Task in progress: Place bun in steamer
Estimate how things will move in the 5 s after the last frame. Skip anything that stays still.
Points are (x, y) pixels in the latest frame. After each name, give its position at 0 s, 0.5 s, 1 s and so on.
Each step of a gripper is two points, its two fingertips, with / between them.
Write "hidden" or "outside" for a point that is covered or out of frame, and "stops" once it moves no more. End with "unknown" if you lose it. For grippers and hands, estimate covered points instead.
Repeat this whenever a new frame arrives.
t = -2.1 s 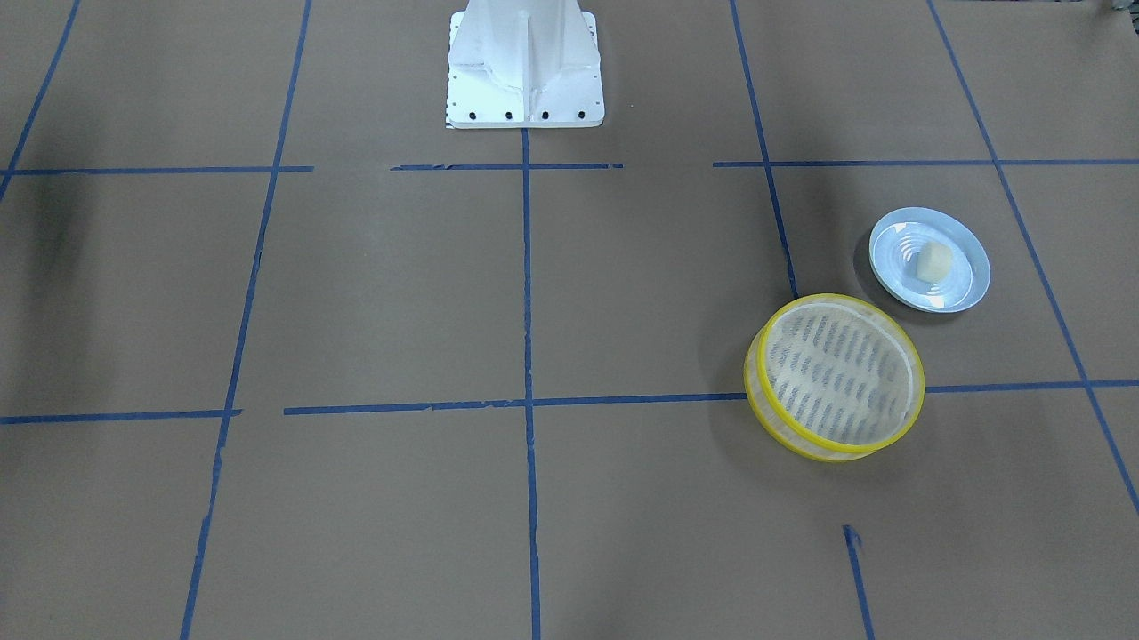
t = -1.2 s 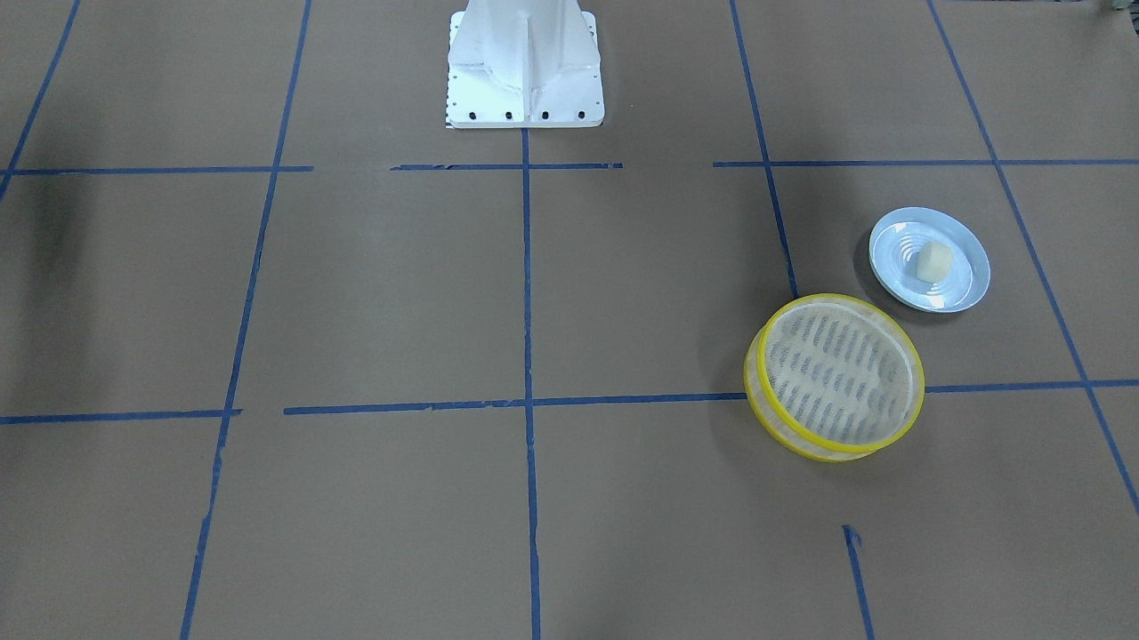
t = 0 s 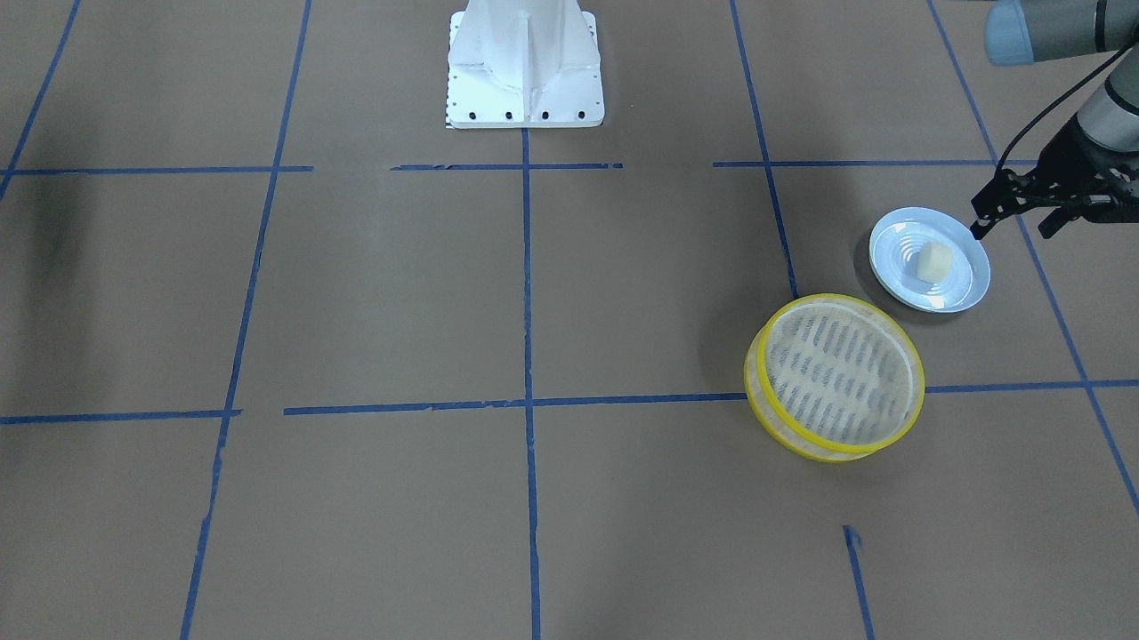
robot's left gripper: (1038, 234)/(975, 236) (1004, 249)/(947, 250) (974, 252)/(920, 253) (974, 263)/(920, 264) (968, 267)/(920, 268) (966, 266)/(919, 267) (961, 266)/(920, 267) (948, 268)/(929, 268) (943, 268)/(933, 268) (943, 266)/(932, 266) (941, 258)/(930, 257)

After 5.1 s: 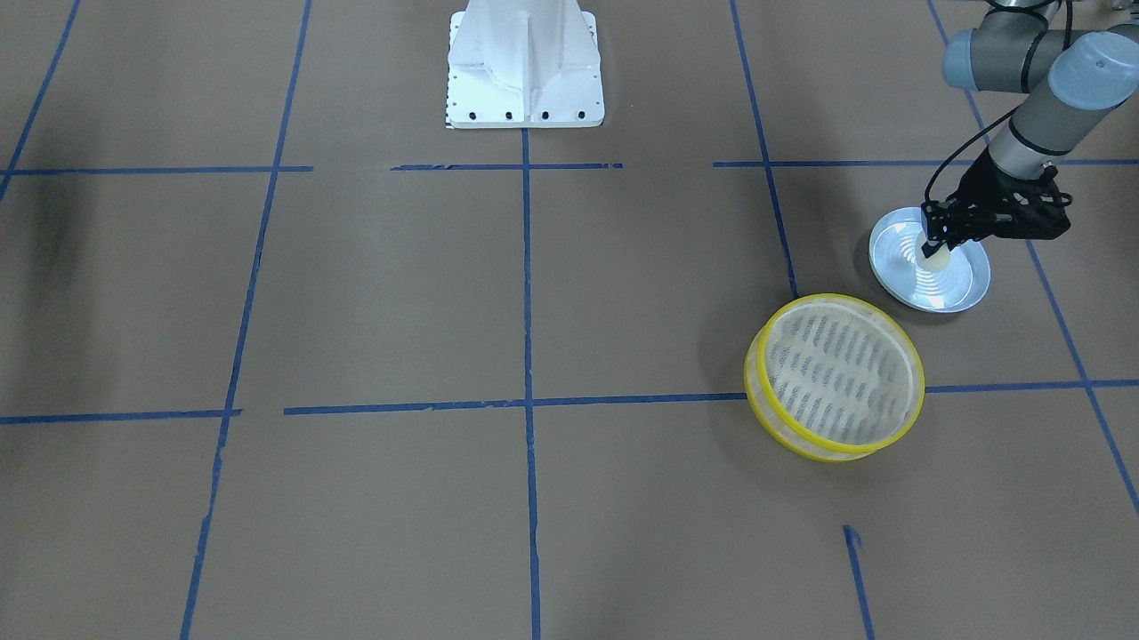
white bun: (936, 256) (974, 255) (1013, 253) (1033, 255) (1008, 268) (890, 309) (844, 335) (839, 352) (834, 370) stops
robot's left gripper: (941, 256)/(930, 256) (945, 245)/(934, 245) (1015, 248)/(1001, 248) (1057, 252)/(1040, 253) (1003, 271)/(985, 271) (871, 312)/(856, 313) (847, 340)/(832, 341) (847, 369)/(832, 370) (855, 373)/(834, 375) (877, 368)/(816, 373) (878, 361)/(813, 364)

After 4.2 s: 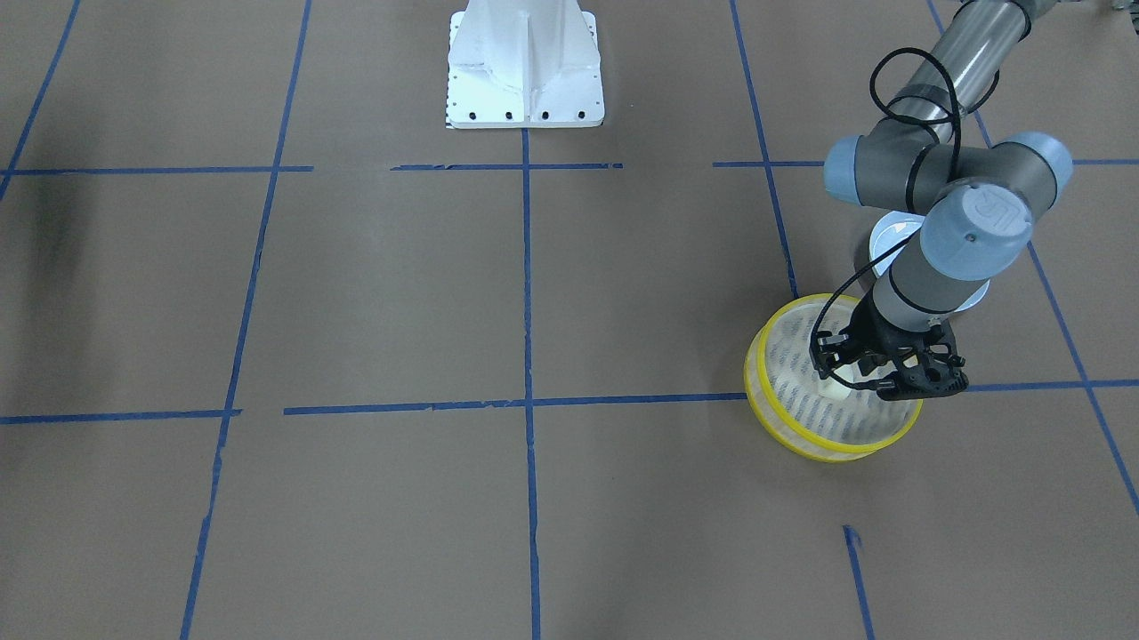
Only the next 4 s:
robot's left gripper: (862, 372)/(828, 375) (878, 367)/(814, 372) (890, 357)/(822, 359) (1012, 318)/(929, 316) outside/(1131, 275) outside outside outside outside

